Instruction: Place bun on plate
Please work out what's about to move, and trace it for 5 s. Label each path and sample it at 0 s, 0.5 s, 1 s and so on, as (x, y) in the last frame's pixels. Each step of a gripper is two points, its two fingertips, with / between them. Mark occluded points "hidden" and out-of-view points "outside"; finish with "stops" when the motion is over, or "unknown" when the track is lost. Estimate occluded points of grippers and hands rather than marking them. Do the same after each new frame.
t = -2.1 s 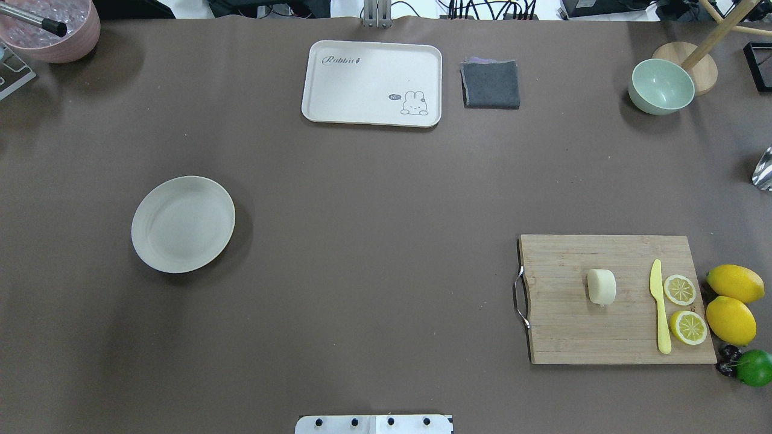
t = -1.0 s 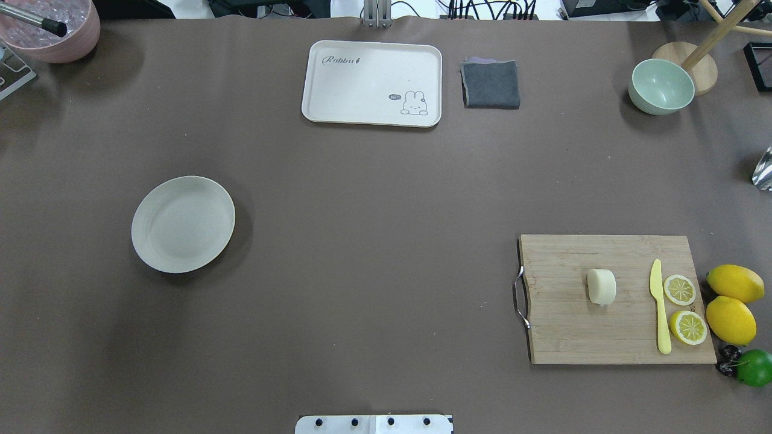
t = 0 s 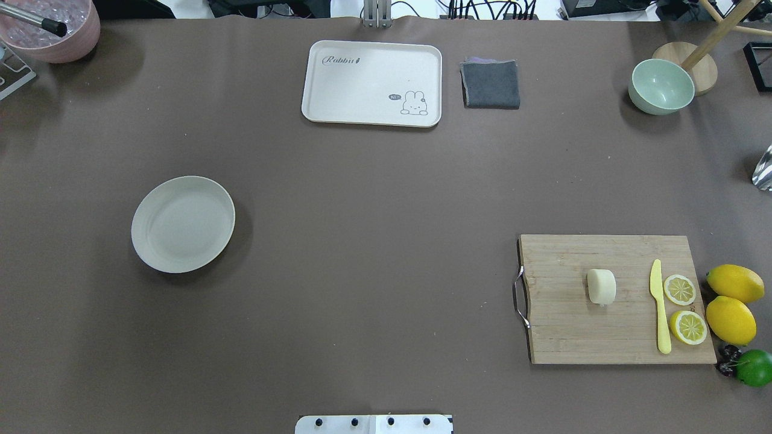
round cream plate: (183, 224) (183, 224) (183, 224) (183, 224) (183, 224) (186, 224) (190, 223) (234, 208) (313, 217) (361, 246) (369, 257)
robot's left gripper: outside outside outside/(21, 123) (78, 167)/(117, 173) (114, 198)/(147, 202) (128, 210)/(152, 213) (147, 215)/(149, 215) (188, 205)/(189, 205) (269, 212)/(270, 212) (314, 253)/(315, 253) (315, 253)/(319, 253)
robot's right gripper: outside outside outside (709, 180)/(756, 179) (700, 176)/(747, 175) (701, 176)/(747, 175) (700, 175)/(746, 174) (700, 175)/(746, 174) (698, 174)/(745, 174) (697, 174)/(744, 174) (681, 179)/(727, 181)

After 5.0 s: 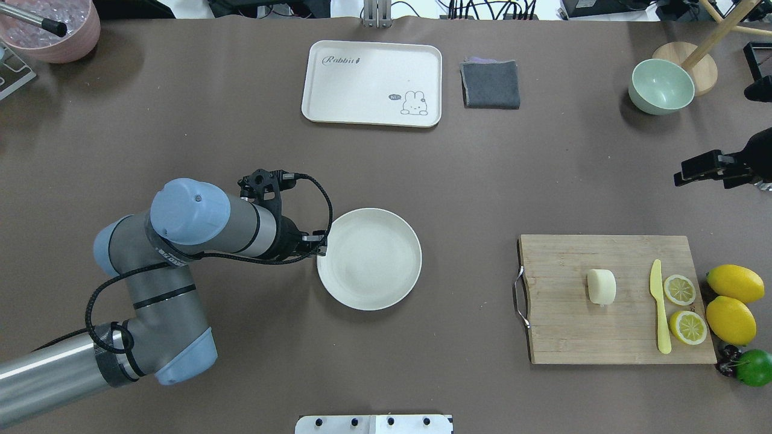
small white bun: (601, 286) (601, 286) (601, 286) (601, 286) (600, 285) (598, 285) (568, 271) (481, 246) (399, 236) hidden hidden
robot's left gripper: (313, 252)/(319, 251) (237, 190)/(280, 182) (57, 109)/(107, 115) outside outside outside outside outside outside outside outside
robot's right gripper: (678, 180)/(725, 182) (637, 201)/(684, 207) (597, 236)/(645, 243) (578, 271)/(626, 276) (577, 286)/(615, 287) (582, 283)/(602, 284) (564, 271)/(571, 272) (479, 243)/(484, 243) (388, 227)/(399, 229) (348, 248)/(387, 257) (341, 254)/(387, 265)

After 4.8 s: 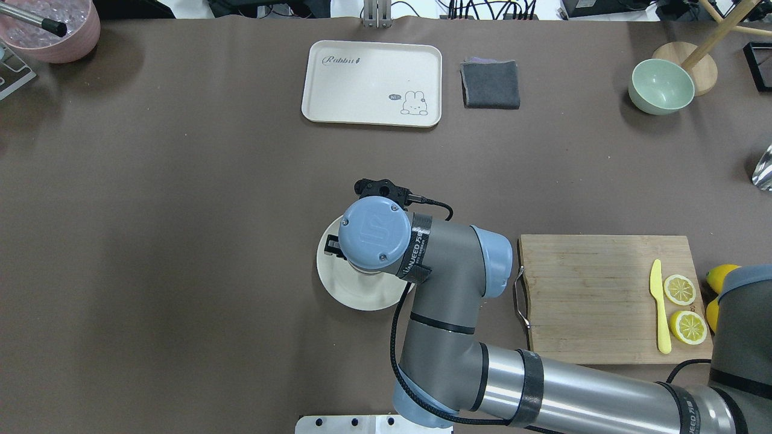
robot's right gripper: (342, 255)/(388, 265) (344, 244)/(391, 255) (372, 204)/(421, 216) (468, 150)/(518, 157) (614, 114)/(665, 111) outside outside outside outside outside outside

